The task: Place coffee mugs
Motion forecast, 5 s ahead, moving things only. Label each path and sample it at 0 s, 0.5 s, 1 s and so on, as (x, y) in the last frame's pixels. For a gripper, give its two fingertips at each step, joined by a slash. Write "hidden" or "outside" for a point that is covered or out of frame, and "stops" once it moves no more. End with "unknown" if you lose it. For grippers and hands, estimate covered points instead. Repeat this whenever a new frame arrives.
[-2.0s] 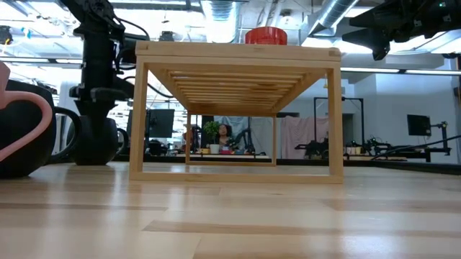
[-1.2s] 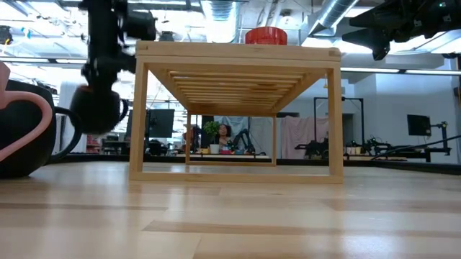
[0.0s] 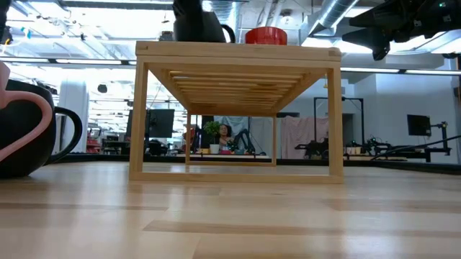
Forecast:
black round mug: (200, 34) (198, 47) (200, 50) stops
black round mug: (22, 129) (22, 129) (22, 129) (22, 129) (22, 129) (22, 129) (22, 129) (22, 129) (22, 129) (17, 129) (73, 58)
robot's left gripper: (205, 31)/(205, 31) (204, 46)/(204, 45) (211, 47)/(210, 45) (216, 37)/(216, 33) (210, 1)/outside outside (88, 42)/(67, 32) (42, 77)/(10, 71) (45, 99)/(18, 97) (26, 115)/(10, 116) (71, 44)/(71, 44)

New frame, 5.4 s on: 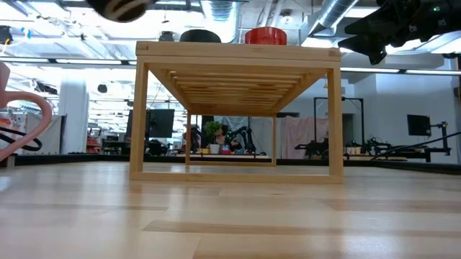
black round mug: (119, 1) (148, 8) (178, 15) (196, 19) stops
robot's left gripper: outside (197, 15)/(197, 15) (209, 24)/(205, 24) (224, 18)/(219, 20) (221, 17)/(214, 20) (219, 8)/(211, 12) outside outside outside outside (22, 64)/outside

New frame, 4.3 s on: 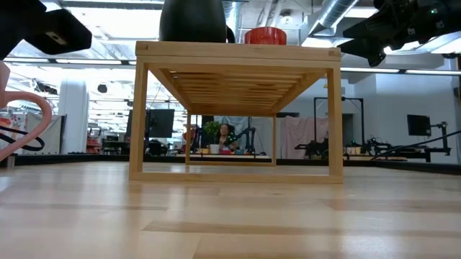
pink faceted mug: (7, 119) (8, 119) (9, 119) (10, 118) (10, 118) (10, 114) (12, 97) hidden hidden (295, 7) (280, 12)
robot's left gripper: outside outside (15, 81)/outside (22, 84)/outside (1, 74)/outside (10, 77)/outside outside outside outside outside (275, 1)/(274, 1)

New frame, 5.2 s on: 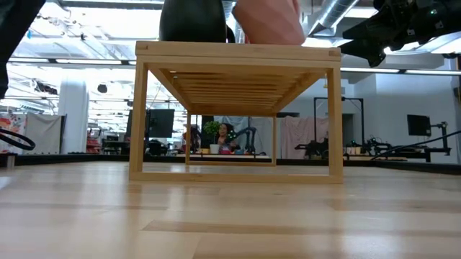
pink faceted mug: (269, 16) (265, 20) (271, 20) (270, 26) stops
robot's left gripper: (270, 8)/(270, 8) (270, 8)/(268, 7) (276, 6)/(272, 4) outside outside outside outside (116, 16)/(116, 16) (107, 38)/(107, 38) (109, 48)/(109, 48) (109, 61)/(109, 61)
robot's right gripper: (342, 36)/(336, 50) (342, 36)/(336, 50) (342, 36)/(336, 50) (342, 36)/(336, 50) (342, 36)/(336, 50) (342, 35)/(336, 49) (340, 34)/(335, 49) (328, 47)/(327, 59) (336, 43)/(335, 44) (354, 65)/(354, 66) (350, 72)/(350, 72)

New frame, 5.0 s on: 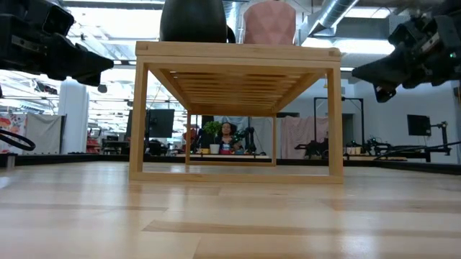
robot's right gripper: (350, 72)/(350, 72) (355, 100)/(354, 101) stops

